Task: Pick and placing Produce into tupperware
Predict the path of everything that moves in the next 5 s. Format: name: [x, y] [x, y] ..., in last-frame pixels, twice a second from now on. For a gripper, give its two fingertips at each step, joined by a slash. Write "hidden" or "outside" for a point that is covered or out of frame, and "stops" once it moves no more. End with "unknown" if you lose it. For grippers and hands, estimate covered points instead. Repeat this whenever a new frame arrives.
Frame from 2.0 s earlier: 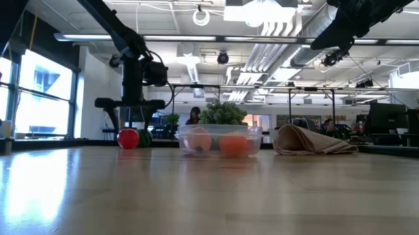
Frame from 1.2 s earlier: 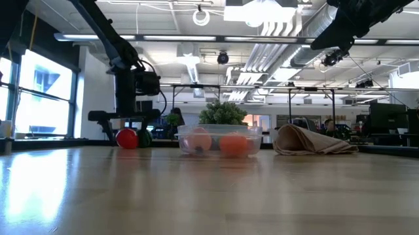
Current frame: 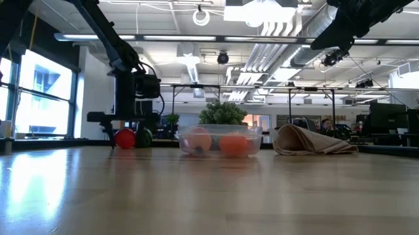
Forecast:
red toy apple: [125, 138] [125, 138] [125, 138] [125, 138] [127, 137] [129, 135] [139, 120] [167, 94] [191, 95] [207, 116] [210, 120]
robot's left gripper: [115, 149]/[135, 148] [115, 149]/[135, 149] [115, 149]/[134, 149] [115, 149]/[134, 149] [115, 149]/[134, 149] [116, 148]/[135, 147] [129, 133]/[147, 131] [159, 108]/[178, 101] [194, 108]/[213, 102] [204, 131]/[225, 126] [203, 134]/[225, 129]

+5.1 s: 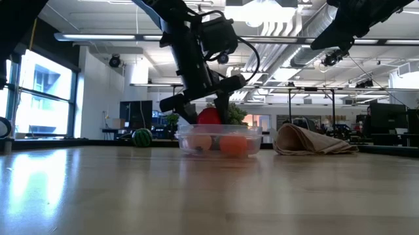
red toy apple: [210, 120] [213, 127] [219, 128] stops
robot's left gripper: [203, 134]/[225, 129] [202, 134]/[227, 128] [206, 123]/[230, 115] [178, 87]/[200, 82] [146, 96]/[165, 95] [138, 122]/[156, 121] [134, 130]/[154, 130] [130, 130]/[153, 132] [134, 144]/[157, 144] [134, 144]/[157, 145] [137, 145]/[155, 145]

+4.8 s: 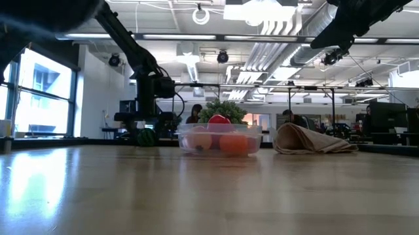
green striped toy watermelon: [147, 137] [146, 137] [146, 137] [145, 138] [145, 133] [156, 120] [173, 131] [186, 140] [178, 140] [168, 139] [165, 139]
robot's left gripper: [136, 145]/[155, 145] [137, 145]/[155, 145] [136, 145]/[154, 145] [135, 145]/[153, 145] [133, 143]/[153, 143] [145, 119]/[164, 118] [159, 99]/[174, 96] [160, 106]/[177, 104] [167, 125]/[193, 123] [162, 134]/[190, 133] [153, 142]/[182, 143]

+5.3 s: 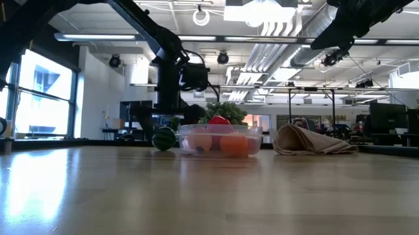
green striped toy watermelon: [164, 139] [167, 139] [170, 139] [170, 139] [169, 138] [170, 132] [172, 114] [183, 111] [193, 113] [194, 120] [193, 123]
robot's left gripper: [151, 145]/[180, 146] [153, 144]/[181, 146] [157, 148]/[183, 149] [161, 149]/[181, 149] [160, 148]/[181, 149] [159, 148]/[180, 149] [162, 131]/[184, 129] [180, 107]/[202, 101] [187, 126]/[210, 122] [187, 131]/[210, 128] [187, 131]/[212, 128]

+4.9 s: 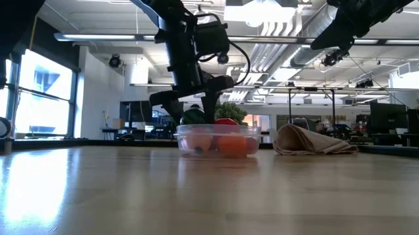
robot's left gripper: [187, 131]/[210, 128] [189, 125]/[218, 120] [205, 76]/[222, 70] [227, 55]/[234, 51] [220, 48]/[221, 48] [175, 13]/[175, 13] outside outside [109, 21]/[109, 20] [115, 45]/[115, 45] [115, 49]/[115, 49]
robot's right gripper: [312, 47]/[311, 48] [312, 47]/[311, 48] [312, 47]/[311, 48] [312, 47]/[311, 48] [312, 47]/[311, 48] [312, 47]/[311, 48] [312, 47]/[311, 48] [312, 47]/[311, 48] [303, 31]/[303, 33] outside outside

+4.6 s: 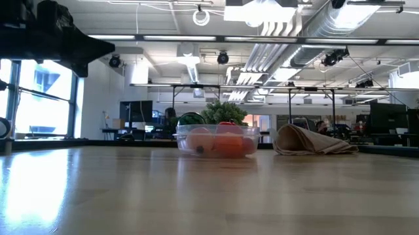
robot's left gripper: [115, 48]/[115, 48] [116, 50]/[116, 50] [116, 56]/[116, 56] [116, 57]/[116, 57] [116, 59]/[116, 59] stops
robot's right gripper: outside outside outside [332, 14]/[332, 16] [322, 50]/[321, 52] [320, 66]/[320, 67] stops

